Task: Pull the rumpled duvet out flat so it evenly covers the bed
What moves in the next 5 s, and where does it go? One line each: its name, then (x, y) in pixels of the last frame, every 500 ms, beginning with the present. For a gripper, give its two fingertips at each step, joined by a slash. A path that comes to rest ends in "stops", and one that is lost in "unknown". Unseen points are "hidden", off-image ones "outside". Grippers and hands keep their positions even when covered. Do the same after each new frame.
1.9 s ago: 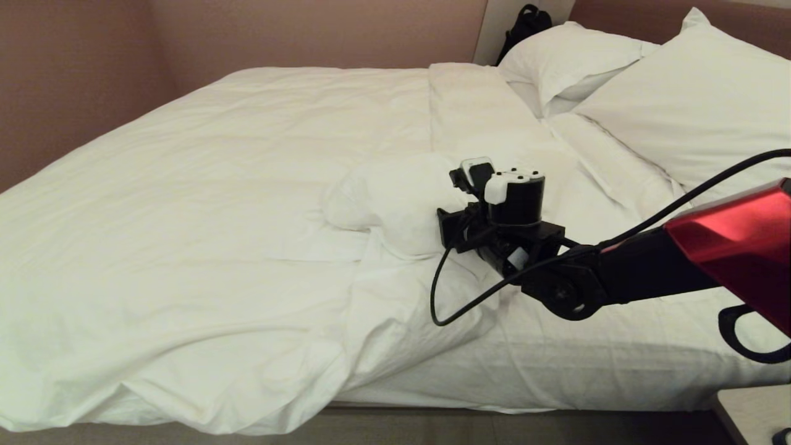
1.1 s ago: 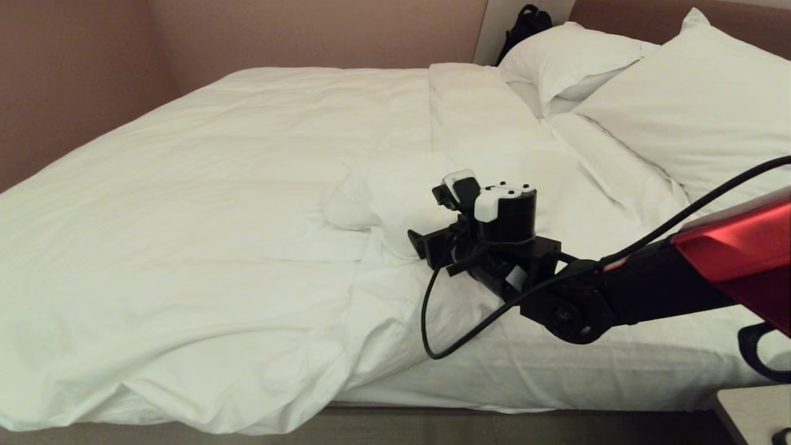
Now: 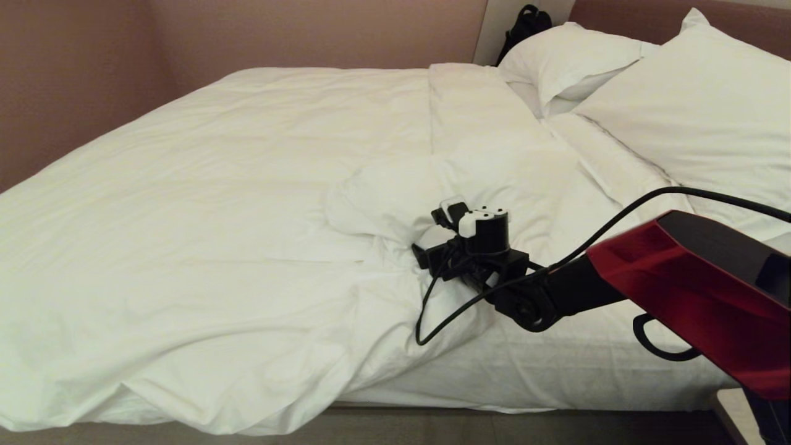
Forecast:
white duvet: (277, 237) (277, 237) (277, 237) (278, 238) (280, 238) (287, 242) (294, 247) (298, 250) (300, 251) stops
robot's right gripper: (418, 250)/(463, 235) (429, 248)/(452, 240) (441, 243)/(442, 243) (444, 239)/(445, 238) (474, 231)/(475, 231) (516, 261)/(518, 261) (540, 304)/(542, 304) (535, 325)/(541, 322) (517, 313)/(554, 300) (541, 263)/(600, 244) (561, 245)/(634, 216)

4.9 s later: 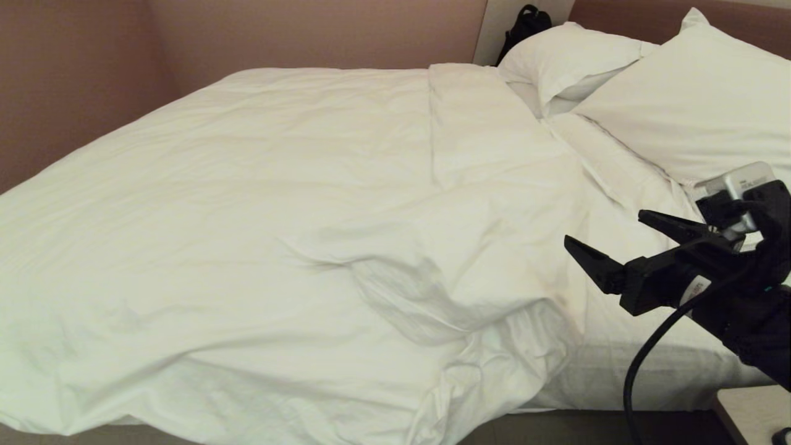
robot's right gripper: (563, 243)/(635, 216) (560, 236)/(635, 208) (568, 233)/(610, 218) (573, 234)/(574, 234) (531, 189)/(531, 189) (487, 210)/(487, 210) (451, 269)/(451, 269) (439, 318)/(439, 317) (423, 341)/(425, 339) (403, 371)/(430, 333) (402, 393)/(433, 339)

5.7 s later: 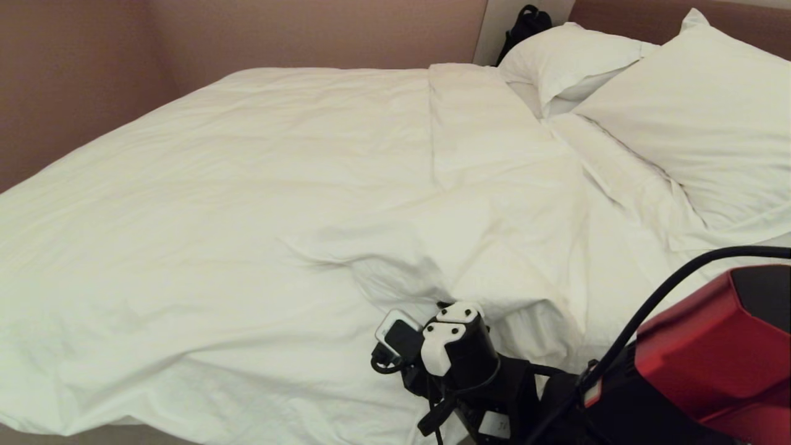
robot's right gripper: (403, 360)/(438, 307) (404, 362)/(441, 307) (391, 376)/(429, 314) (397, 360)/(435, 304) (408, 350)/(446, 298) (413, 338)/(450, 291) (410, 342)/(446, 295) (404, 347)/(441, 299) (410, 339)/(447, 293) (420, 328)/(455, 286) (438, 316)/(472, 277)

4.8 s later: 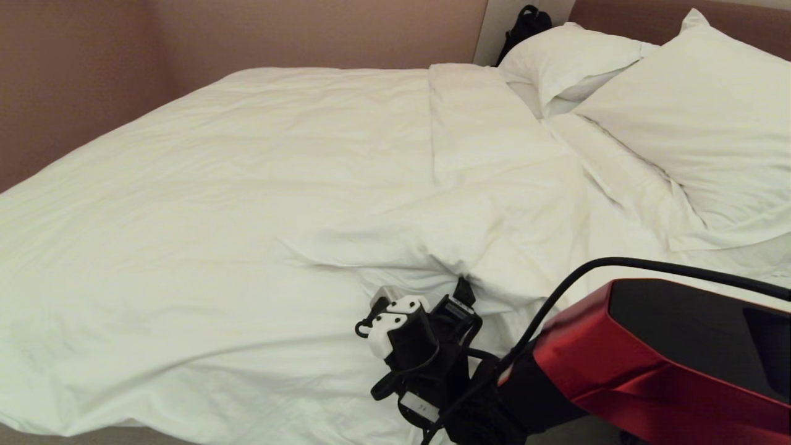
white duvet: (303, 252) (303, 252) (303, 252) (303, 252) (303, 253) (305, 254) (313, 256) (325, 259) (338, 261) (351, 263) (349, 265)
robot's right gripper: (432, 319)/(467, 279) (441, 315)/(476, 276) (440, 315)/(475, 275) (449, 304)/(464, 287) (458, 295)/(459, 294) (501, 294)/(502, 293) (553, 297)/(553, 296) (643, 316)/(644, 315) (701, 324)/(702, 323) (748, 348)/(750, 348) (723, 365)/(724, 364)

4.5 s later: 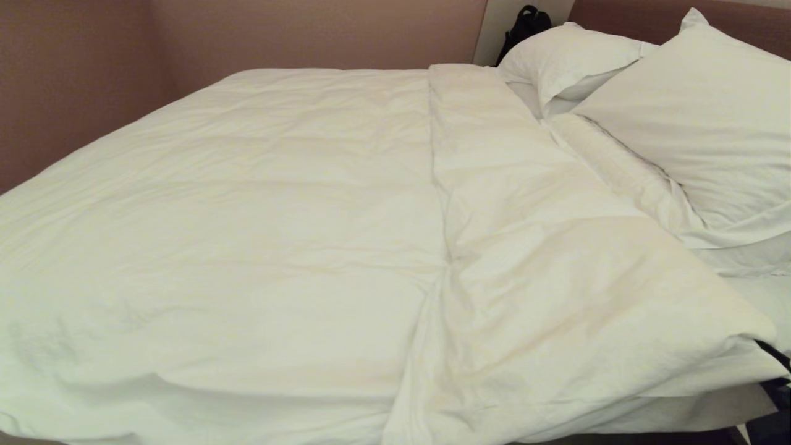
robot's right gripper: (748, 348)/(750, 347) (725, 361)/(727, 361) (699, 423)/(701, 423) outside/(723, 437) outside/(761, 423) outside (740, 422)/(741, 421) outside (673, 441)/(673, 441) outside outside

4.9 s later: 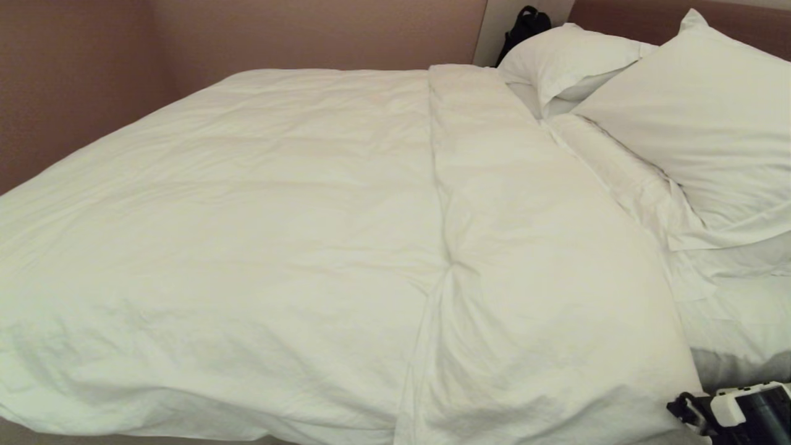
robot's right gripper: outside outside (664, 370)/(664, 370) outside (730, 339)/(730, 339) (675, 401)/(676, 401) (652, 411)/(652, 411) (647, 411)/(647, 411) (661, 426)/(661, 426) (675, 419)/(675, 418) (684, 383)/(685, 383)

